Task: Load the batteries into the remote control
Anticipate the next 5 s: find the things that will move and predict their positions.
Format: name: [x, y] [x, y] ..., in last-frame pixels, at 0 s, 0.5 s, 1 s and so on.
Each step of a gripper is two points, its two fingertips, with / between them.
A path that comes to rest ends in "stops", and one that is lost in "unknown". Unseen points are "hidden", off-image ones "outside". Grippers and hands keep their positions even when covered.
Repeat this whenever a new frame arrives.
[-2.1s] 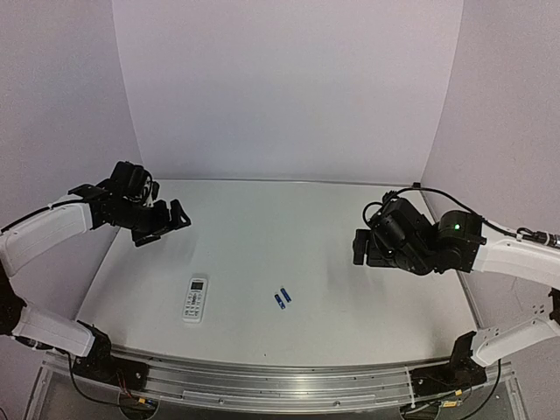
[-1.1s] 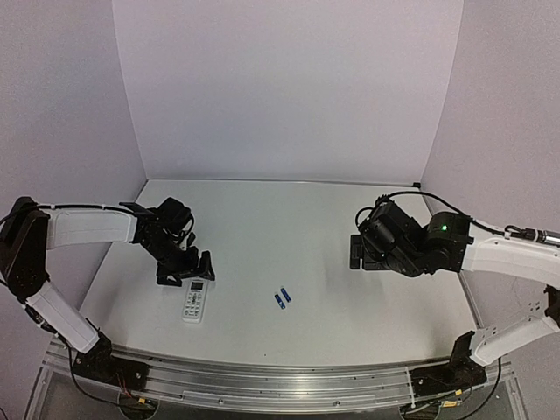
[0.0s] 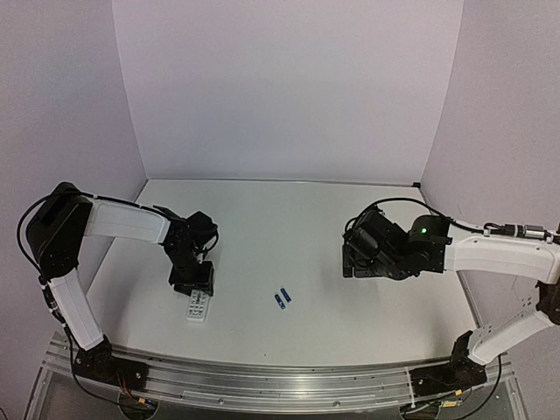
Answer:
white remote control: [200, 298] [238, 228] [248, 193] [242, 195] [262, 221] [288, 251] [277, 252] [270, 254] [264, 251] [255, 246] [253, 242]
white battery cover: hidden hidden hidden [250, 204] [270, 226] [298, 253] [286, 251] [281, 252] [276, 249] [268, 242] [266, 238]
robot's left gripper: [194, 295]/[211, 295] [242, 199]/[252, 194] [251, 183]/[249, 182] [243, 178]/[238, 179] [238, 204]/[246, 197] [244, 254]/[257, 238] [253, 256]/[264, 240] [261, 255]/[265, 247] [263, 253]/[265, 249] [246, 251]/[248, 249] [246, 242]/[249, 241]
robot's right gripper: [347, 259]/[385, 257] [287, 257]/[315, 251] [250, 239]/[267, 229] [228, 219]/[234, 215] [272, 254]/[282, 242] [300, 273]/[306, 257] [290, 268]/[294, 251] [286, 267]/[290, 249] [283, 268]/[292, 241] [302, 237]/[333, 228] [262, 232]/[289, 233]

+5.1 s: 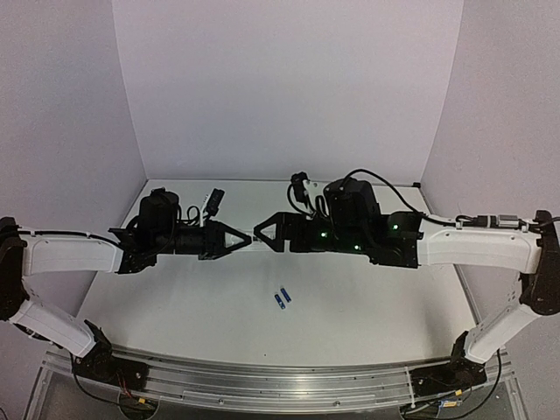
robot's right gripper: [257, 229]/[284, 231] [255, 233]/[282, 235] [252, 235]/[280, 237] [253, 233]/[280, 235] [253, 235]/[282, 236] [250, 231]/[278, 233] [251, 230]/[279, 233] [250, 227]/[277, 235] [246, 231]/[269, 234] [248, 233]/[270, 233] [253, 231]/[274, 231]

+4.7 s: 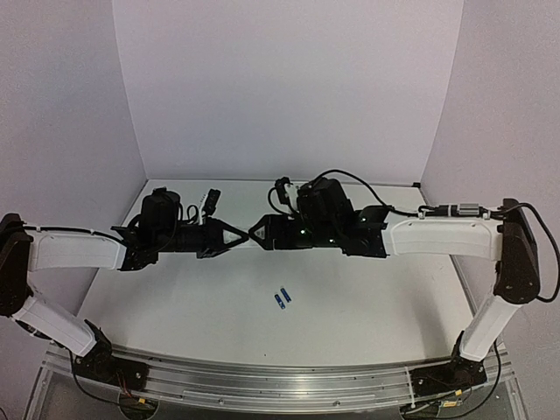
white remote control: [251, 236] [251, 235] [248, 238] [244, 237] [243, 237] [240, 234] [240, 236] [242, 249] [243, 263] stops
white battery cover: [263, 233] [263, 230] [259, 232] [256, 231] [255, 232] [253, 229] [254, 232] [256, 246] [256, 262] stops
robot's left gripper: [244, 240]/[247, 238] [243, 239]/[247, 237] [241, 242]/[244, 240] [238, 242]/[240, 239] [237, 241]/[239, 238] [236, 240]/[237, 237] [233, 239]/[234, 235] [238, 259]/[239, 256] [238, 263]/[239, 260] stops
robot's right gripper: [250, 233]/[272, 233] [252, 227]/[274, 227] [240, 223]/[260, 223] [245, 221]/[266, 223] [247, 228]/[269, 230] [249, 230]/[273, 232] [260, 250]/[284, 234] [290, 275]/[297, 242] [265, 276]/[269, 248] [260, 276]/[264, 252] [258, 278]/[261, 258]

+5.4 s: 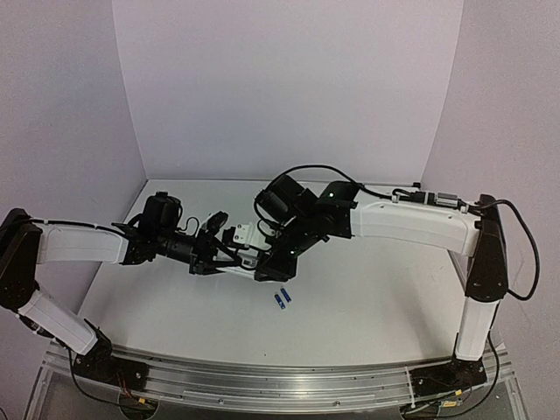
white remote control: [243, 266] [245, 267] [245, 267] [245, 267] [246, 269] [244, 269] [242, 269] [243, 270] [249, 274] [260, 281] [263, 284]
white battery cover: [255, 264] [255, 265] [255, 266] [256, 266] [265, 269] hidden hidden hidden [337, 291] stops
robot's left gripper: [238, 266]/[239, 262] [238, 267]/[240, 264] [238, 267]/[240, 264] [238, 269]/[240, 265] [238, 271]/[240, 267] [235, 268]/[237, 266] [233, 267]/[235, 266] [234, 269]/[235, 268] [240, 271]/[240, 269] [255, 280]/[255, 280] [255, 283]/[254, 283]
robot's right gripper: [257, 278]/[261, 257] [259, 277]/[262, 257] [261, 273]/[264, 261] [262, 271]/[264, 264] [275, 275]/[276, 268] [327, 264]/[332, 259] [343, 285]/[349, 283] [336, 291]/[356, 285] [292, 277]/[308, 268] [274, 284]/[283, 277] [271, 295]/[274, 293]

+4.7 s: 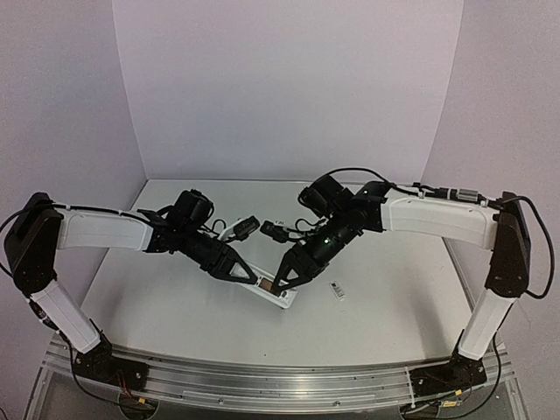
white remote control: [265, 283] [261, 284] [264, 249] [253, 232] [247, 226] [244, 229] [235, 257] [224, 280] [221, 283] stops
robot's left gripper: [256, 281]/[255, 280] [257, 278]/[257, 278] [231, 224]/[242, 223] [242, 209]/[244, 204] [242, 206]/[243, 203] [243, 207]/[243, 204] [226, 246]/[228, 243] [217, 266]/[220, 262] [215, 268]/[218, 264] stops
robot's right gripper: [274, 289]/[281, 285] [270, 294]/[273, 293] [272, 261]/[276, 260] [253, 243]/[256, 243] [249, 238]/[252, 239] [247, 239]/[250, 239] [273, 265]/[291, 264] [292, 290]/[312, 286] [287, 298]/[306, 291] [285, 298]/[303, 291] [284, 300]/[301, 294]

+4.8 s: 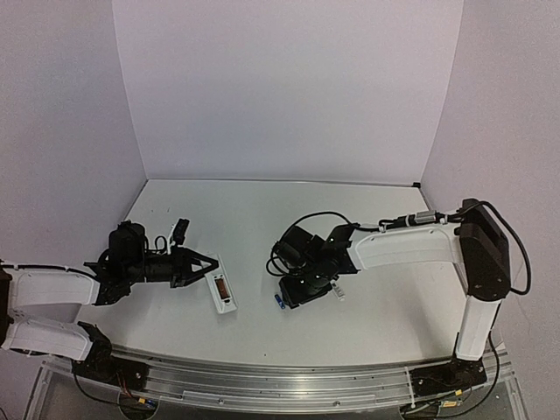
white remote control: [220, 284] [220, 283] [220, 283] [220, 283] [220, 283] [220, 281] [228, 279] [237, 272] [243, 269] stops
blue battery: hidden hidden hidden hidden hidden hidden [275, 267] [260, 271] [250, 275] stops
robot's left gripper: [214, 267]/[216, 264] [214, 266]/[216, 263] [214, 266]/[216, 264] [214, 266]/[216, 263] [214, 266]/[216, 263] [214, 265]/[215, 262] [221, 263]/[223, 261] [233, 251]/[234, 249] [239, 252]/[240, 250] stops
robot's right gripper: [285, 301]/[302, 294] [284, 298]/[300, 292] [285, 297]/[297, 292] [287, 298]/[295, 294] [289, 300]/[295, 297] [290, 298]/[293, 297] [287, 277]/[289, 276] [264, 278]/[265, 277] [256, 283]/[258, 282] [255, 284]/[256, 284] [252, 280]/[254, 280]

